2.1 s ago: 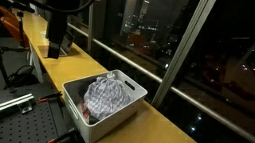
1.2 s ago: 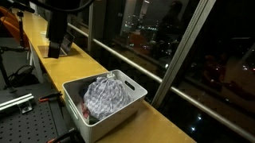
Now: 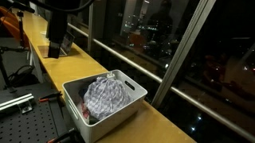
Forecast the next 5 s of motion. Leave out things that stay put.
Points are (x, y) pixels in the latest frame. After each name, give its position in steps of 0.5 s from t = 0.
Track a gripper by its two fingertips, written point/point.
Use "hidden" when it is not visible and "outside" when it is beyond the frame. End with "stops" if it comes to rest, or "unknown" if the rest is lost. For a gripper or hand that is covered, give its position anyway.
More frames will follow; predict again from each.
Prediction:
gripper: (54, 57)/(56, 52) (54, 57)/(56, 52) (54, 57)/(56, 52) (54, 57)/(56, 52) (54, 57)/(56, 52) (54, 57)/(56, 52) (60, 58)/(60, 53) (96, 60)/(87, 55) (124, 67)/(111, 61) (119, 83)/(109, 75) (109, 107)/(102, 97)

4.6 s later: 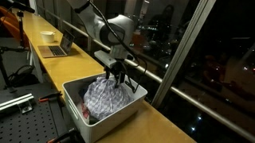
lavender patterned garment: (107, 98) (106, 103) (105, 104) (103, 105) (108, 83) (103, 48) (91, 16) (81, 8) (81, 5) (85, 9) (89, 17)
dark navy garment: (100, 101) (100, 103) (99, 105) (99, 106) (102, 100) (101, 87) (97, 73) (90, 63) (81, 53) (80, 51) (85, 54)
gripper: (116, 88)/(108, 80) (109, 110)/(102, 100) (108, 111)/(104, 103) (104, 104)/(104, 103) (109, 80)/(109, 80) (109, 41)/(109, 41) (92, 9)/(92, 9) (78, 3)/(78, 3) outside (84, 2)/(84, 2) (93, 16)/(93, 16)

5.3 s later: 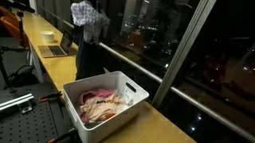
lavender patterned garment: (90, 20) (87, 24) (97, 31) (96, 39) (91, 45) (85, 47) (82, 49) (82, 49) (83, 55) (84, 62) (84, 67)
dark navy garment: (88, 56) (83, 59) (86, 63) (85, 66) (84, 69) (84, 70) (84, 72) (84, 72) (83, 73) (82, 75) (80, 77)
gripper: (90, 17)/(90, 17) (86, 21)/(86, 21) (98, 28)/(98, 28) (98, 37)/(98, 37) (91, 42)/(91, 42) (84, 44)/(84, 44) (81, 45)/(81, 45) (82, 46)/(82, 46) (84, 43)/(84, 43) (93, 45)/(86, 44) (112, 49)/(98, 47)

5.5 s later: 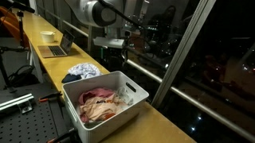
small white cloth: (125, 97) (125, 97) (125, 97) (125, 97) (125, 97) (126, 98) (123, 92) (116, 74) (94, 46) (86, 47) (81, 54)
gripper: (122, 67)/(108, 65) (123, 83)/(111, 80) (130, 95)/(117, 91) (133, 96)/(121, 93) (134, 101)/(124, 98) (130, 103)/(126, 101) (124, 94)/(123, 93) (121, 76)/(121, 76) (98, 45)/(98, 45) (86, 38)/(86, 38) (89, 39)/(82, 37)

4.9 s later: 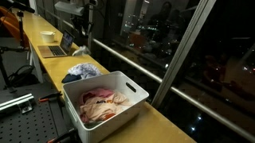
small white cloth: (81, 51) (79, 61) (78, 70) stops
peach printed shirt: (104, 108) (104, 108) (104, 108) (104, 108) (104, 108) (105, 107) (105, 106) (108, 95) (104, 67) (95, 41) (90, 39)
gripper: (87, 38)/(82, 37) (98, 51)/(87, 49) (109, 83)/(96, 78) (113, 103)/(102, 97) (116, 110)/(106, 102) (114, 111)/(106, 105) (112, 106)/(109, 104) (115, 98)/(115, 98) (114, 65)/(114, 65) (97, 30)/(97, 30) (88, 27)/(88, 27)

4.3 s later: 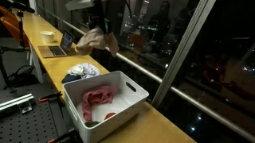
peach printed shirt: (97, 42) (91, 40) (87, 43) (87, 69) stops
gripper: (103, 40)/(103, 40) (89, 24)/(89, 24) (91, 33)/(87, 33) (100, 40)/(90, 38) (109, 65)/(96, 62) (109, 84)/(96, 79) (106, 98)/(94, 92) (102, 102)/(91, 95) (100, 105)/(95, 101) (97, 105)/(97, 105) (97, 97)/(97, 97)

